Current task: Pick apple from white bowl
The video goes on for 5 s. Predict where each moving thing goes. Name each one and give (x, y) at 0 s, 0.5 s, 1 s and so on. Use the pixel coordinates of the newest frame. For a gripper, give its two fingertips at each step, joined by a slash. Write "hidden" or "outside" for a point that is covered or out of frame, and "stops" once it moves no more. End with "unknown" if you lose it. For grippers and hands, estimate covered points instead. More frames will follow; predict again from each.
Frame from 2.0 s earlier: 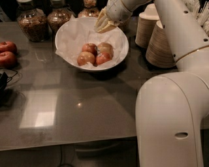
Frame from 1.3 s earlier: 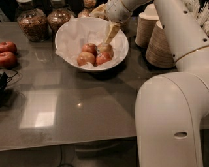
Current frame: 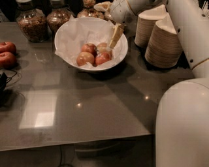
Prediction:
robot gripper: (94, 7)/(109, 50) (91, 11)/(104, 57) (85, 20)/(98, 69) (82, 30)/(91, 65) (80, 37)/(86, 59) (82, 27)/(94, 67) (80, 23)/(92, 65) (79, 22)/(91, 62) (82, 25)/(92, 62) (84, 27)/(92, 62) (85, 28)/(93, 62)

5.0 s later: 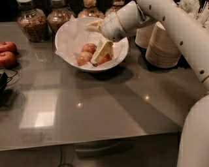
robot gripper: (85, 28)/(93, 62) (86, 30)/(93, 62) (86, 32)/(92, 63) (85, 32)/(91, 62) (85, 34)/(90, 61) (86, 35)/(91, 62) (87, 35)/(93, 62) (87, 38)/(93, 63) (84, 45)/(92, 68) (80, 47)/(90, 68) (78, 48)/(88, 68)

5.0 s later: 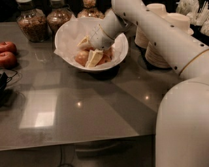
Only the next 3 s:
red-yellow apple: (84, 58) (85, 59) (86, 59) (86, 59) (85, 57) (83, 51) (83, 40)
red apple: (103, 61) (103, 61) (103, 61) (103, 61) (102, 61) (100, 61) (95, 62)
robot gripper: (78, 48)/(88, 68) (79, 50)/(88, 68) (79, 50)/(88, 68) (78, 51)/(87, 68) (77, 48)/(86, 66) (75, 42)/(85, 61) (73, 31)/(86, 51)

